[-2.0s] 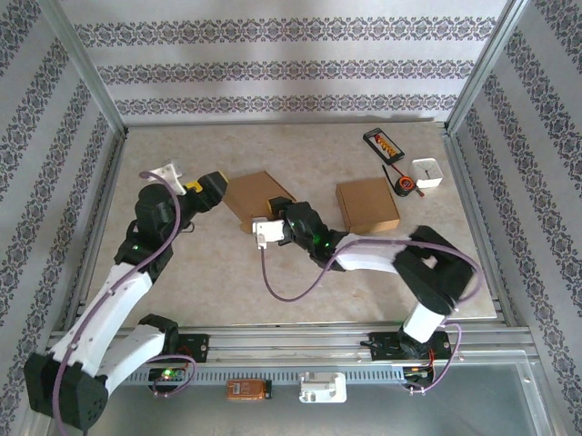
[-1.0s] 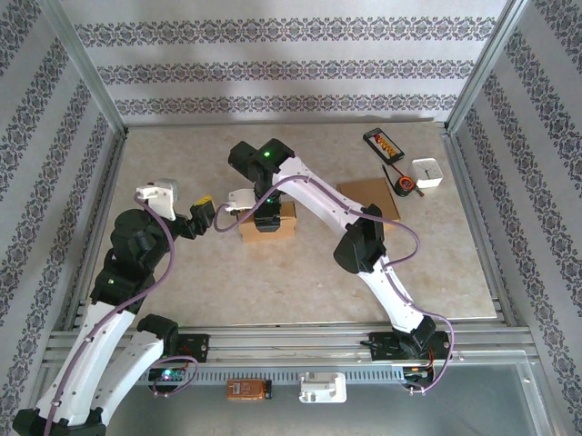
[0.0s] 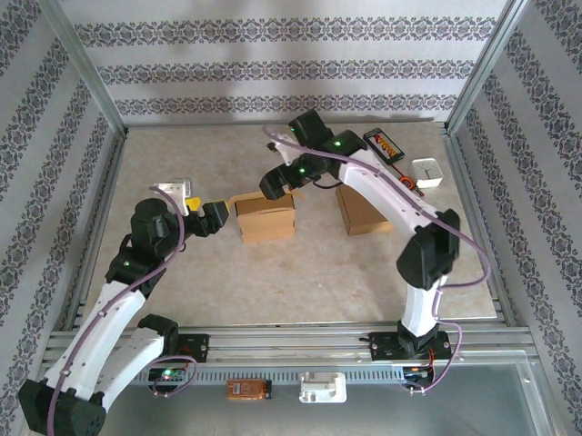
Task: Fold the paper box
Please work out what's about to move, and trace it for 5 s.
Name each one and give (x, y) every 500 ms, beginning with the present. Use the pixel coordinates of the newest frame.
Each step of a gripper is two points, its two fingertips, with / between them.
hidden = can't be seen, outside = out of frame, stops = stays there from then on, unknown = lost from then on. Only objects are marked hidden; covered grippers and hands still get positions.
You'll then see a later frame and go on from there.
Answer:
robot's left gripper: (201, 200)/(225, 202) (222, 206)/(238, 201) (232, 210)/(243, 206) (223, 201)/(238, 199) (219, 193)/(236, 198) (220, 199)/(237, 203) (224, 202)/(235, 204) (227, 203)/(228, 203) (232, 201)/(232, 201) stops
robot's right gripper: (266, 190)/(289, 177) (280, 192)/(300, 188) (280, 205)/(296, 207) (280, 197)/(301, 197) (288, 200)/(302, 189) (290, 201)/(296, 195) (291, 199)/(294, 196) (291, 198)/(295, 194) (288, 200)/(292, 197) (286, 201)/(293, 196) (292, 195)/(299, 190)

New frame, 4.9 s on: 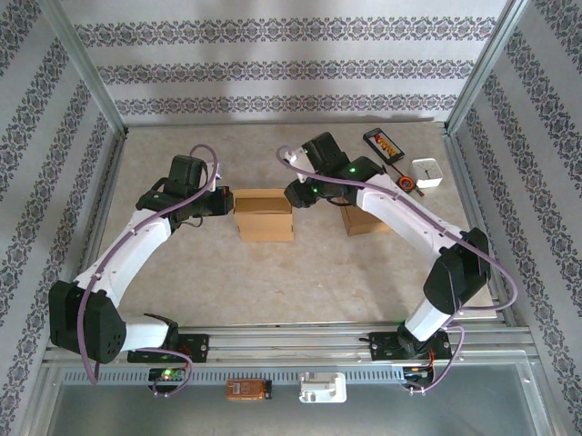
robot's right gripper: (290, 196)/(298, 191) (296, 200)/(302, 196) (297, 200)/(299, 199) (294, 199)/(296, 198) (293, 200)/(296, 200) (295, 200)/(298, 200) stops

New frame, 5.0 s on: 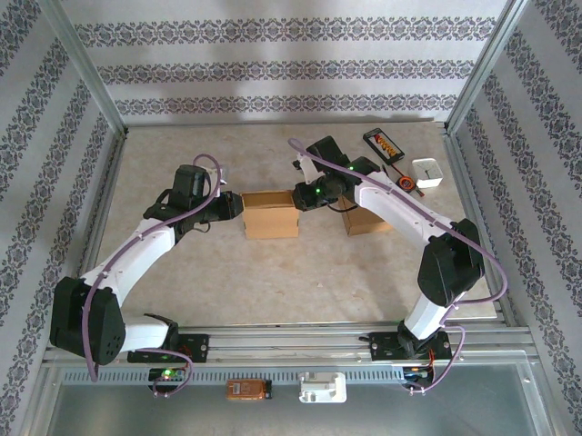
brown cardboard box: (270, 214) (270, 215) (269, 216) (270, 216) (271, 215) (272, 214) (274, 214) (274, 214) (274, 214) (274, 217) (275, 241)
robot's left gripper: (241, 205)/(244, 204) (232, 202)/(245, 200) (236, 195)/(246, 192) (241, 198)/(246, 196) (234, 195)/(245, 191) (240, 210)/(247, 207) (239, 205)/(249, 201) (238, 214)/(246, 211) (240, 210)/(248, 207) (247, 216)/(251, 214) (243, 252)/(248, 251)
robot's right gripper: (296, 203)/(299, 202) (290, 199)/(303, 196) (291, 189)/(298, 188) (292, 196)/(297, 195) (290, 189)/(300, 187) (293, 201)/(300, 200) (296, 184)/(305, 182) (299, 198)/(306, 197) (295, 191)/(304, 190) (298, 206)/(304, 205) (305, 265)/(313, 262)

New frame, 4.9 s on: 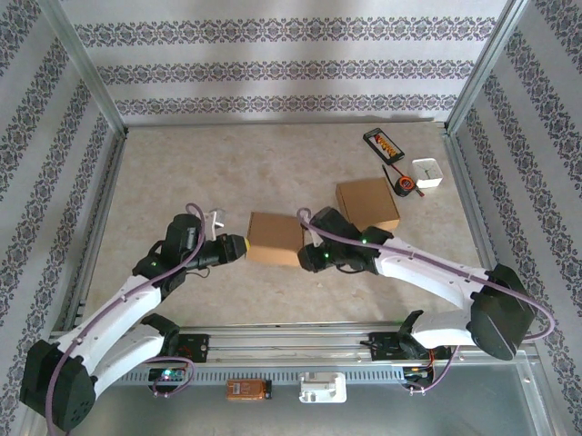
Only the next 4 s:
brown cardboard box: (275, 240) (277, 248) (281, 230) (285, 212) (285, 209) stops
robot's left gripper: (245, 245)/(249, 244) (234, 250)/(250, 245) (252, 252)/(263, 249) (259, 216)/(269, 213) (255, 207)/(274, 203) (212, 187)/(242, 188) (165, 221)/(200, 222) (159, 223)/(193, 222) (171, 213)/(201, 212)
robot's right gripper: (303, 258)/(310, 255) (299, 237)/(316, 235) (293, 241)/(305, 242) (298, 206)/(309, 208) (295, 195)/(311, 198) (336, 164)/(366, 169) (394, 194)/(425, 204) (378, 199)/(409, 201) (381, 194)/(412, 197)

